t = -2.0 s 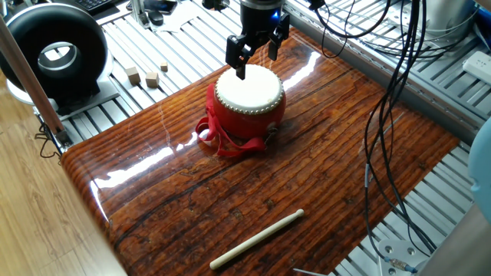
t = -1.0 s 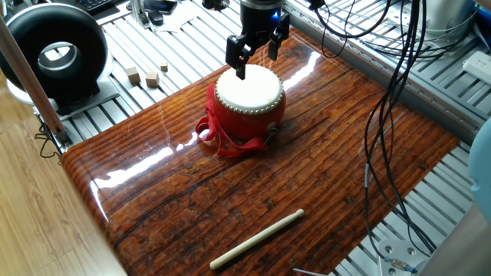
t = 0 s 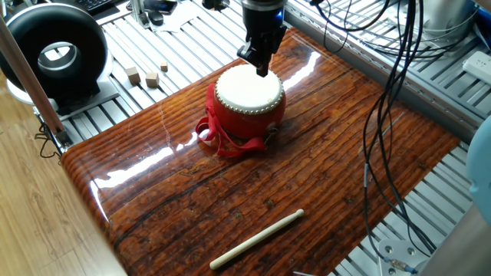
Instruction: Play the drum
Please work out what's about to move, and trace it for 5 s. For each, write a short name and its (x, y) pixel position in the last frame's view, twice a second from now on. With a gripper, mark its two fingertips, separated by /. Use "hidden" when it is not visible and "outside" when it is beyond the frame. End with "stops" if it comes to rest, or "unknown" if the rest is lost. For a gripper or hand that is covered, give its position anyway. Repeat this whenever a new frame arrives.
gripper: (262, 74)/(262, 74) (265, 74)/(265, 74) (264, 74)/(265, 74) (261, 75)/(262, 74) (261, 74)/(261, 74) (260, 73)/(261, 73) (259, 73)/(260, 72) (256, 73)/(256, 73) (254, 74)/(254, 74) (243, 94)/(243, 94) (237, 130)/(238, 130)

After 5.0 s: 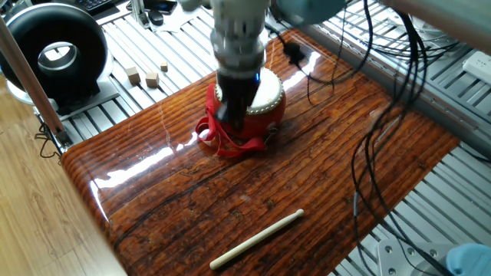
gripper: (237, 127)/(237, 127) (241, 152)/(241, 151) (239, 157)/(239, 156) (243, 158)/(243, 157) (235, 199)/(235, 199) (235, 231)/(235, 230) (248, 232)/(245, 220) (259, 241)/(252, 224) (256, 250)/(245, 229) (250, 251)/(240, 233) (251, 254)/(240, 236)

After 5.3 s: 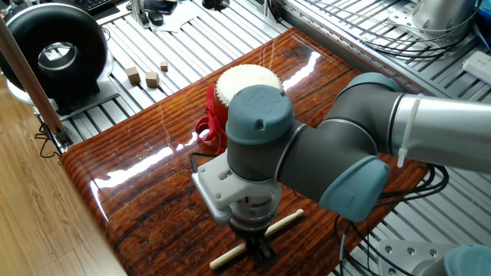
wooden drumstick: (257, 239) (257, 239) (257, 239) (257, 239) (258, 235) (260, 229) (263, 204) (260, 166) (253, 151) (248, 153) (243, 138)
gripper: (253, 256)/(241, 238) (253, 258)/(242, 240) (252, 256)/(242, 239) (250, 255)/(241, 240) (247, 250)/(245, 247) (249, 249)/(249, 249) (249, 225)/(249, 225) (254, 172)/(254, 172) (239, 159)/(239, 159) (232, 164)/(232, 163) (230, 147)/(230, 147)

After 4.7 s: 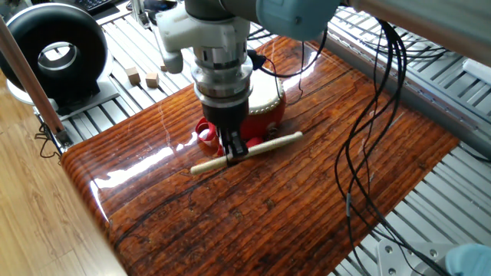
wooden drumstick: (246, 153) (241, 127) (238, 117) (228, 116) (226, 100) (219, 87) (193, 76) (190, 75) (195, 77) (192, 76) (184, 74)
gripper: (231, 161)/(231, 160) (228, 134)/(227, 134) (225, 123)/(225, 123) (213, 121)/(213, 121) (209, 106)/(209, 105) (205, 90)/(205, 89) (177, 79)/(177, 79) (185, 78)/(185, 78) (204, 87)/(204, 87) (176, 76)/(176, 75) (169, 76)/(169, 76)

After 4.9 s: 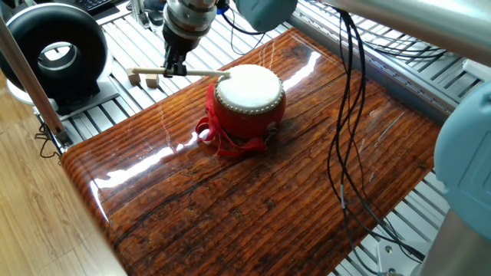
wooden drumstick: (180, 72) (198, 81) (213, 81) (208, 84) (196, 86) (211, 80) (227, 73) (239, 74) (240, 77) stops
gripper: (166, 74)/(166, 73) (186, 84)/(186, 83) (201, 87)/(201, 86) (200, 88)/(200, 87) (180, 89)/(180, 89) (185, 87)/(185, 87) (210, 80)/(210, 79) (225, 79)/(225, 79) (229, 86)/(229, 85) (230, 90)/(230, 89) (235, 92)/(234, 91)

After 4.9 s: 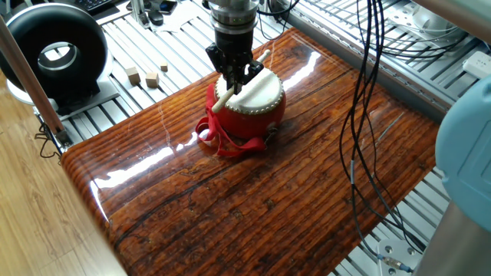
gripper: (234, 91)/(234, 91) (237, 92)/(229, 88) (237, 90)/(229, 86) (244, 86)/(236, 82) (246, 88)/(232, 80) (245, 87)/(228, 78) (238, 88)/(237, 88) (252, 84)/(252, 83) (248, 85)/(248, 85) (245, 87)/(245, 87) (239, 91)/(239, 91)

